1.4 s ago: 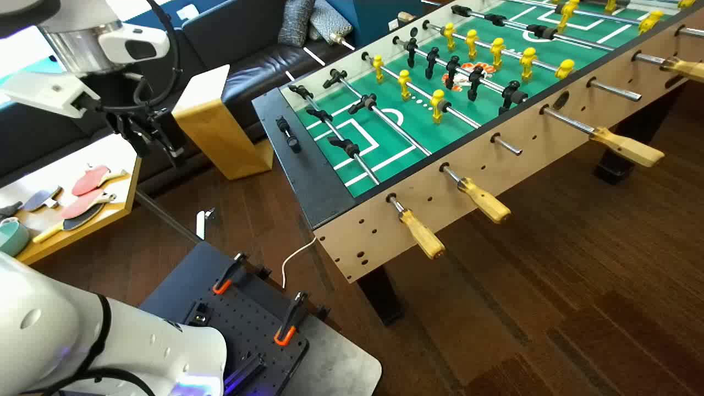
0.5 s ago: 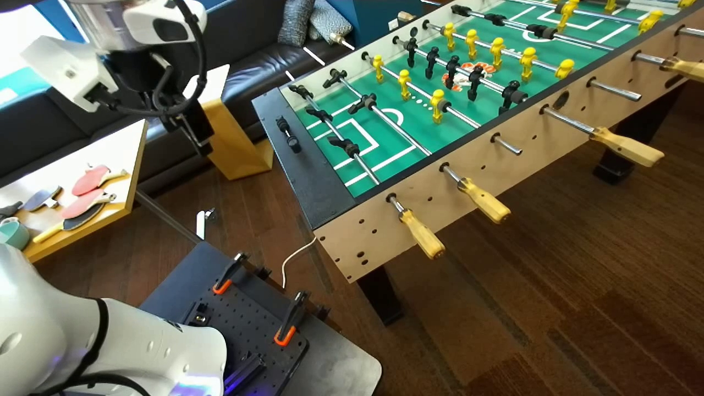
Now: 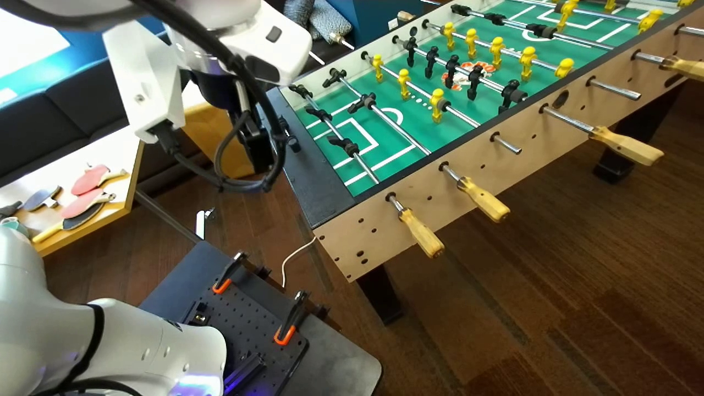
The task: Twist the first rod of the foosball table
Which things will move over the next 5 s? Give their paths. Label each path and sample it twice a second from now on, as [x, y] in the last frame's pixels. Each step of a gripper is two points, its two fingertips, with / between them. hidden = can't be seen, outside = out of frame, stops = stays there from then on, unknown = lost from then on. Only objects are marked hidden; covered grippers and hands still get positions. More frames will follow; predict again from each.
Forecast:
gripper: [263, 167]/[242, 126] [269, 175]/[251, 133] [281, 169]/[272, 119] [303, 167]/[310, 113] [308, 169]/[318, 117] [327, 184]/[351, 135] [364, 210]/[397, 168] [368, 213]/[402, 173] [384, 230]/[428, 203] [388, 238]/[432, 218] [380, 233]/[422, 215]

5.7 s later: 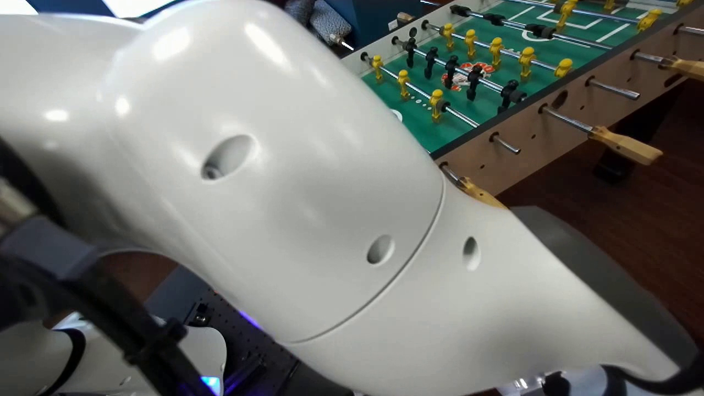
gripper: [414, 215]/[449, 218] [452, 223]/[474, 243] [452, 224]/[474, 245] [456, 231]/[472, 254] [447, 237]/[459, 259] [436, 236]/[445, 257] [422, 236]/[430, 255] [420, 237]/[429, 256] [421, 233]/[430, 251] [422, 230]/[431, 248] [423, 234]/[427, 242]

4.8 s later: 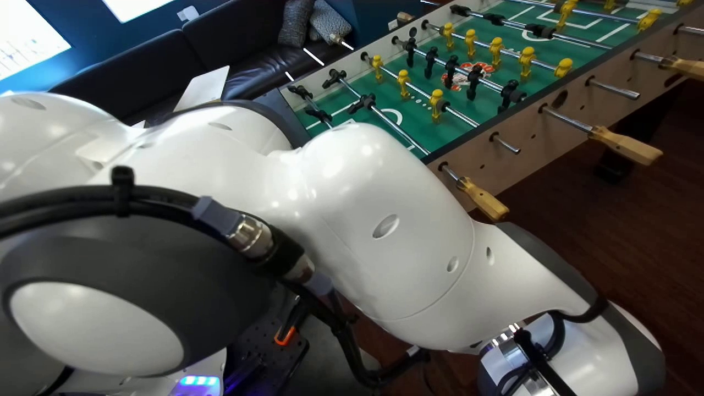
gripper: [422, 230]/[428, 242] [423, 234]/[427, 242] [420, 236]/[429, 240] [418, 237]/[430, 238] [417, 239]/[431, 236] [417, 243]/[433, 236] [417, 243]/[433, 235] [418, 245]/[432, 234] [420, 247]/[432, 235] stops

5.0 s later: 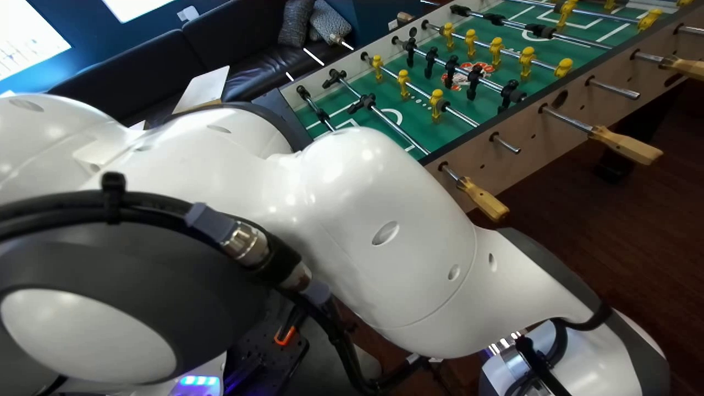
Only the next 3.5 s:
gripper: [423, 248]/[428, 236] [426, 247]/[425, 237] [427, 247]/[424, 238] [430, 245]/[422, 240] [446, 251]/[427, 244] [472, 264]/[440, 249] [479, 250]/[440, 231] [477, 238]/[435, 219]

